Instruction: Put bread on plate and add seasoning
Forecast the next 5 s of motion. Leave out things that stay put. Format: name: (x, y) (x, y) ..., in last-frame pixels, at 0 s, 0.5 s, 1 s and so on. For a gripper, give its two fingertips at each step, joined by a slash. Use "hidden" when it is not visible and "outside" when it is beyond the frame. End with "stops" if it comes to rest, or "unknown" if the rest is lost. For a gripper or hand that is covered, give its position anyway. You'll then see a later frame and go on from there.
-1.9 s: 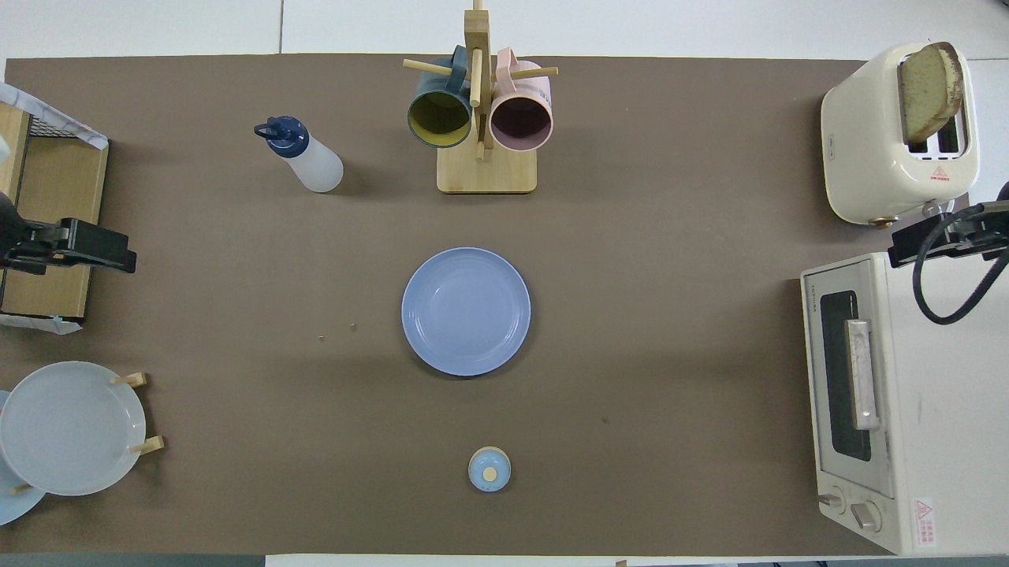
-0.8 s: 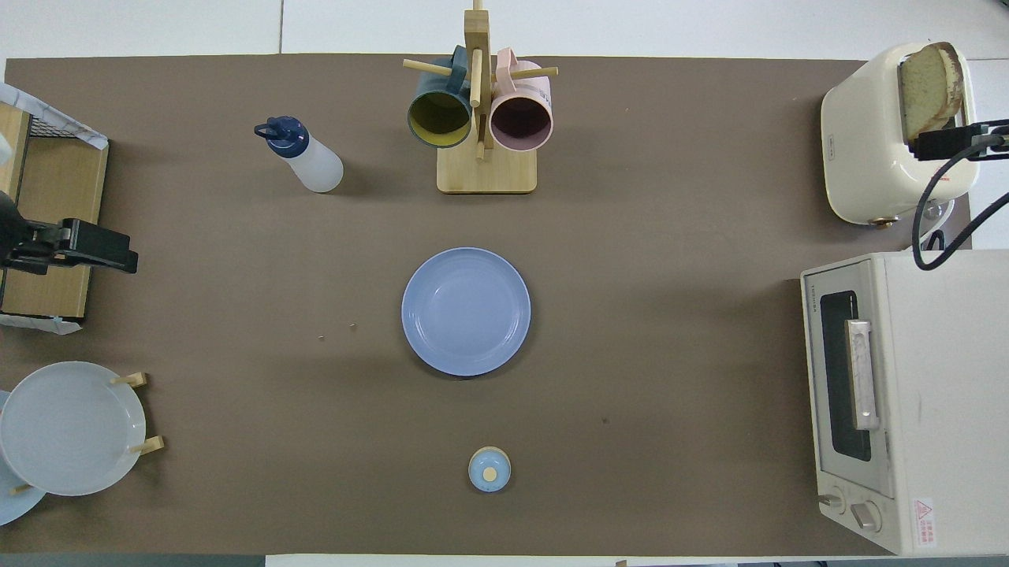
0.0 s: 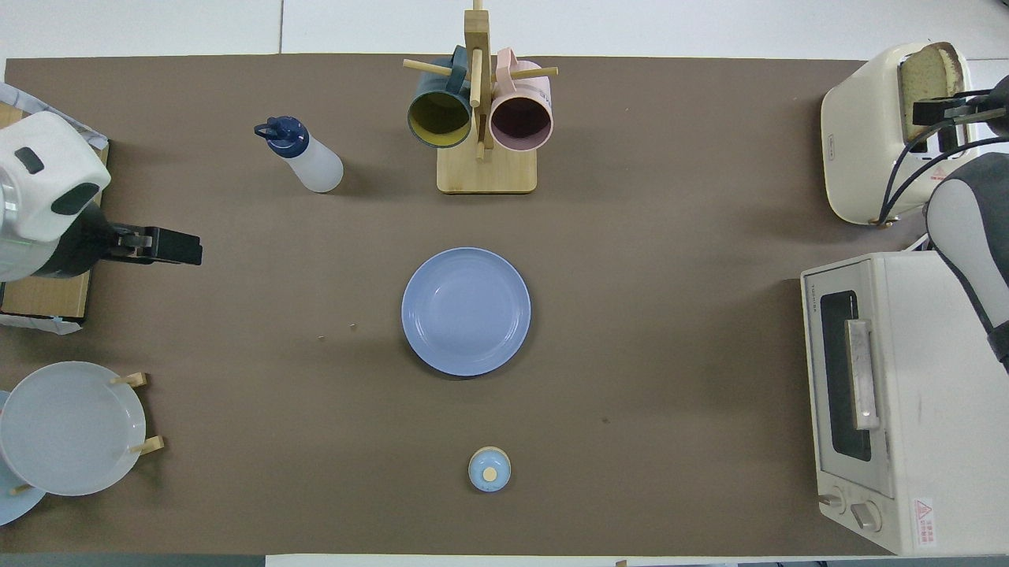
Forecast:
slice of bread: (930, 96) (931, 95) (928, 87) (832, 120) (731, 163) (610, 208) (515, 240) (464, 270) (443, 294) (450, 294) (455, 294)
robot's left gripper: (189, 251)/(110, 247) (246, 249)/(175, 242) (273, 241)/(205, 233) (298, 245)/(235, 237) (329, 239)/(272, 229) (333, 234)/(278, 225) (353, 231)/(299, 224) (338, 212)/(282, 207) (343, 197)/(287, 194) (335, 181)/(278, 179) (332, 170)/(276, 169)
robot's right gripper: (1002, 90)/(923, 103) (983, 80)/(937, 92) (967, 66)/(958, 69) (893, 76)/(886, 79) (747, 138)/(741, 140) (612, 203)/(606, 204) (521, 239)/(516, 239) (467, 271)/(462, 271) (442, 296)/(437, 297) (450, 296)/(445, 296) (457, 293)/(452, 294)

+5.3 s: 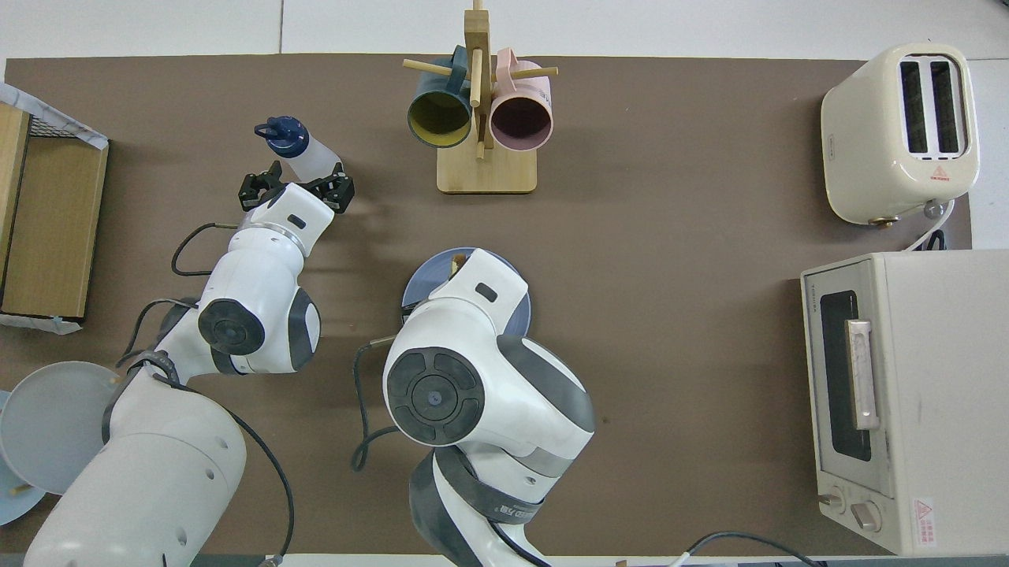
slice of bread: (457, 294) (465, 298) (477, 302) (486, 310) stops
seasoning bottle with blue cap: (304, 156) (304, 156) (304, 156) (304, 156) (304, 155) (303, 153) (296, 141) (282, 119) (276, 102) (270, 105) (259, 151)
robot's left gripper: (333, 163)/(277, 162) (335, 154)/(278, 154) (334, 148)/(278, 149) (334, 148)/(278, 150) (323, 145)/(292, 146) (320, 144)/(293, 146) (314, 136)/(289, 138) (297, 110)/(271, 112) (298, 108)/(270, 109) (289, 115)/(260, 106) (271, 163)/(246, 143)
robot's right gripper: (460, 295)/(455, 296) (477, 301)/(472, 301) (505, 304)/(500, 304) (518, 316)/(513, 316) (545, 309)/(508, 311) (605, 290)/(540, 292) (737, 267)/(662, 266) (893, 282)/(811, 289) (929, 269)/(846, 280) (928, 259)/(846, 270) (863, 263)/(788, 263)

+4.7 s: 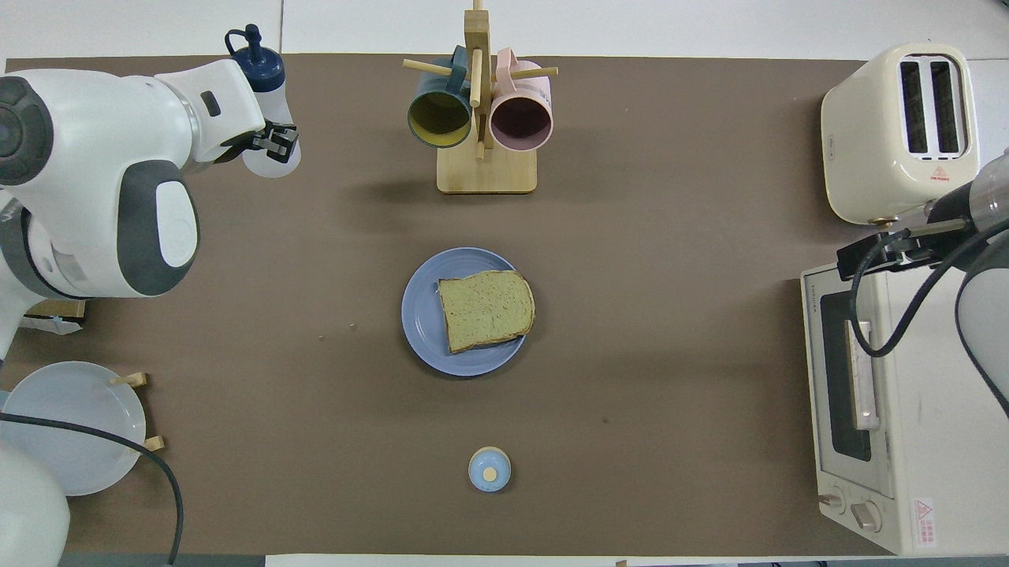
seasoning bottle with blue cap: (266, 110) (255, 172) (281, 237) (325, 294) (337, 321) (338, 333) (341, 340) stops
robot's left gripper: (284, 127)/(256, 114) (263, 188)/(241, 164) (277, 258)/(267, 227) (328, 323)/(325, 291) (330, 349)/(328, 317) (331, 361)/(328, 328) (337, 368)/(332, 335) stops
robot's right gripper: (926, 257)/(843, 269) (786, 270)/(712, 262) (684, 282)/(612, 262) (614, 265)/(537, 244) (484, 284)/(400, 266) (422, 293)/(367, 286) (404, 308)/(354, 305) (401, 308)/(364, 306) (401, 310)/(370, 308) (395, 311)/(363, 309) (390, 310)/(368, 309)

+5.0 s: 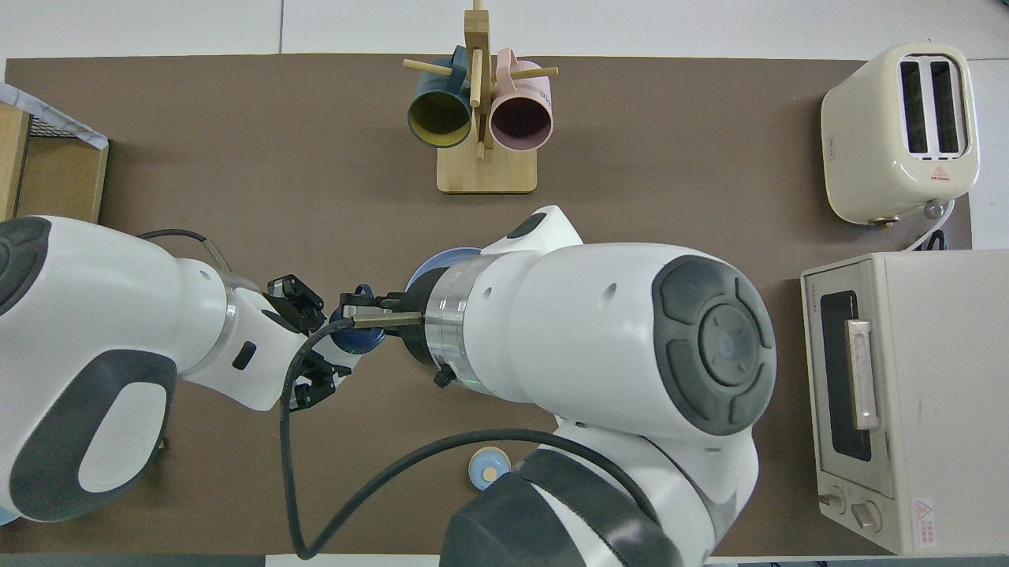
seasoning bottle with blue cap: (342, 342) (342, 342) (343, 341) (346, 337) (342, 335) (338, 332) (334, 322) (338, 310) (359, 304) (380, 306) (399, 304)
robot's left gripper: (339, 366)/(334, 333) (340, 366)/(334, 334) (339, 366)/(334, 334) (342, 364)/(335, 332) (341, 366)/(334, 334) (339, 366)/(332, 334) (323, 348)/(316, 315) (316, 330)/(311, 297) (341, 314)/(339, 282) (362, 313)/(366, 282) (380, 310)/(393, 281)
robot's right gripper: (390, 310)/(368, 309) (385, 310)/(373, 310) (382, 309)/(378, 309) (395, 293)/(390, 291) (417, 272)/(412, 270) (541, 251)/(482, 229) (785, 229)/(708, 224) (928, 267)/(843, 267) (954, 273)/(870, 268) (961, 267)/(880, 270) (959, 265)/(879, 271)

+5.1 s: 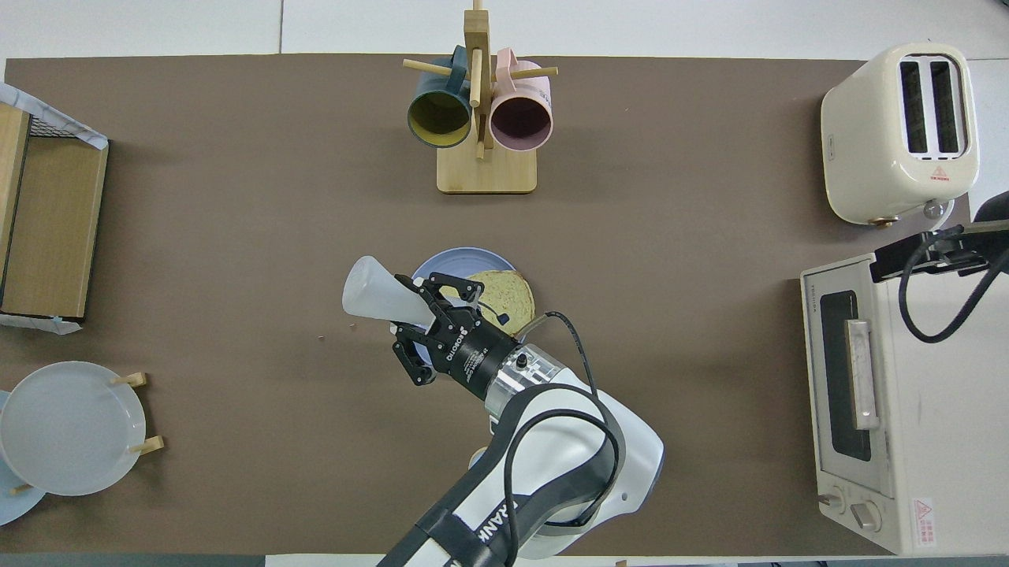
seasoning bottle with blue cap: (404, 302) (393, 284) (352, 237) (377, 247) (423, 287) (378, 248) (359, 221) (438, 293) (409, 272) (338, 215) (296, 186)
robot's left gripper: (380, 303)/(394, 275) (366, 281)/(384, 254) (319, 227)/(338, 201) (331, 229)/(348, 203) (426, 305)/(445, 279) (354, 245)/(370, 218) (314, 210)/(329, 183) (420, 291)/(438, 267) (393, 276)/(410, 250) (314, 220)/(327, 193) (261, 188)/(267, 158)

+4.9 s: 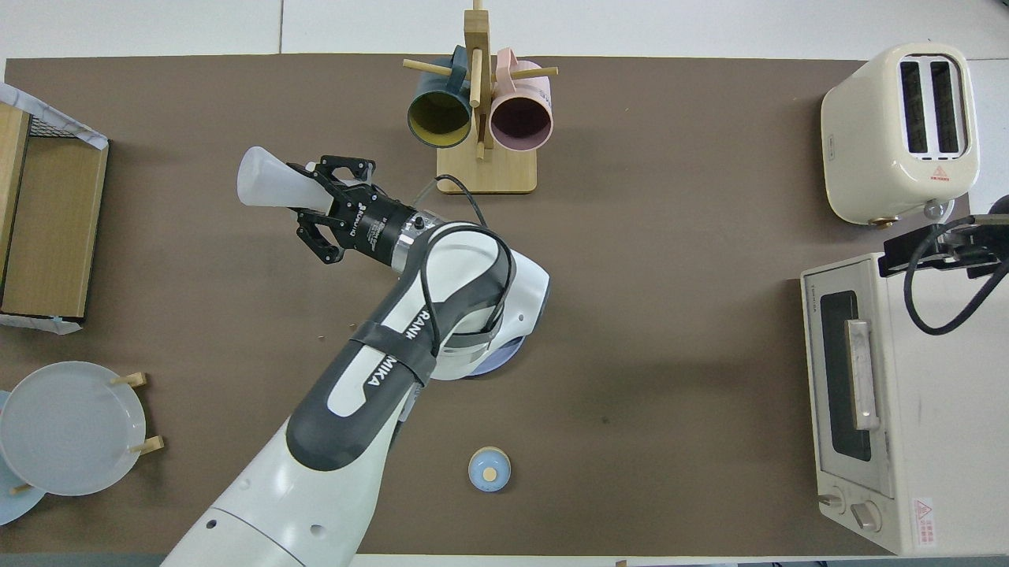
seasoning bottle with blue cap: (298, 186) (289, 184) (275, 165) (262, 145) (268, 141) (273, 177) (286, 197) (298, 209) stops
robot's left gripper: (272, 192)/(281, 163) (261, 195)/(261, 165) (236, 185)/(219, 155) (253, 171)/(226, 149) (273, 157)/(243, 145) (292, 180)/(265, 178) (308, 200)/(282, 199) (317, 206)/(292, 204) (324, 202)/(300, 199) (305, 204)/(281, 199) (307, 205)/(284, 199)

